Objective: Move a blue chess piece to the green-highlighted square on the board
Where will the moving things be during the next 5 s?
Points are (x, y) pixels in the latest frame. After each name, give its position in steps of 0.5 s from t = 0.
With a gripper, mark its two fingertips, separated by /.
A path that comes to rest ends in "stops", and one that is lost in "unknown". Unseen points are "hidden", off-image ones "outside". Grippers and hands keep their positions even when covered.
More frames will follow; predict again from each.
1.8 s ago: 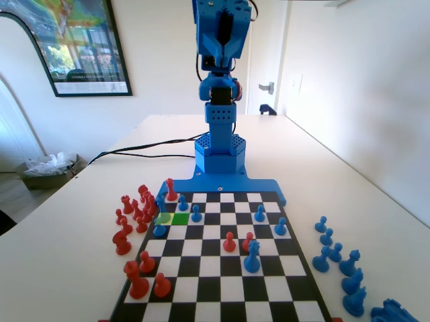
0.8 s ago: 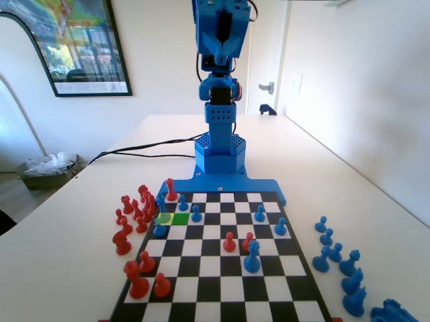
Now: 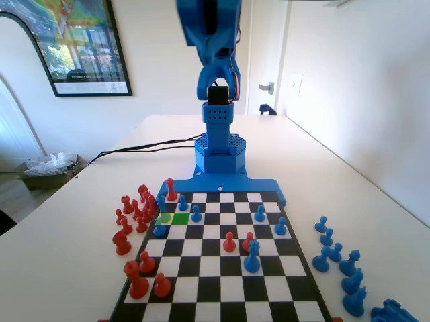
blue chess king: (163, 210) (163, 210) (163, 210) (163, 210) (163, 210) (163, 210) (163, 210) (163, 210) (163, 210) (155, 213) (153, 217)
gripper: (198, 90)/(198, 90) (146, 138)/(150, 138) (131, 181)/(141, 181) (143, 201)/(155, 201) (156, 208)/(167, 207) (159, 213)/(170, 212) (156, 213)/(166, 213) (161, 218)/(171, 217) (154, 220)/(165, 219) (150, 225)/(154, 224) (151, 226)/(155, 226)

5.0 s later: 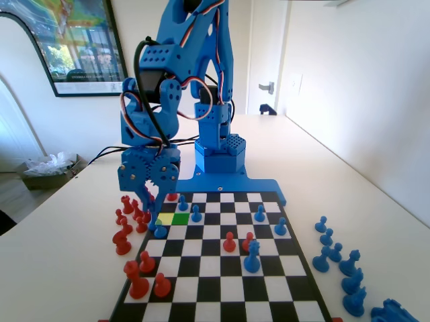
blue chess king: (153, 217) (161, 215) (168, 214) (173, 214) (175, 214) (179, 211) stops
gripper: (151, 226)/(155, 226) (171, 203)/(175, 202) (171, 220)/(174, 220) (170, 224)/(173, 223) (170, 225)/(174, 225) (177, 220)/(180, 219) (174, 222)/(179, 221) (176, 220)/(186, 219) (172, 199)/(172, 199) (198, 134)/(198, 134) (218, 99)/(218, 99)

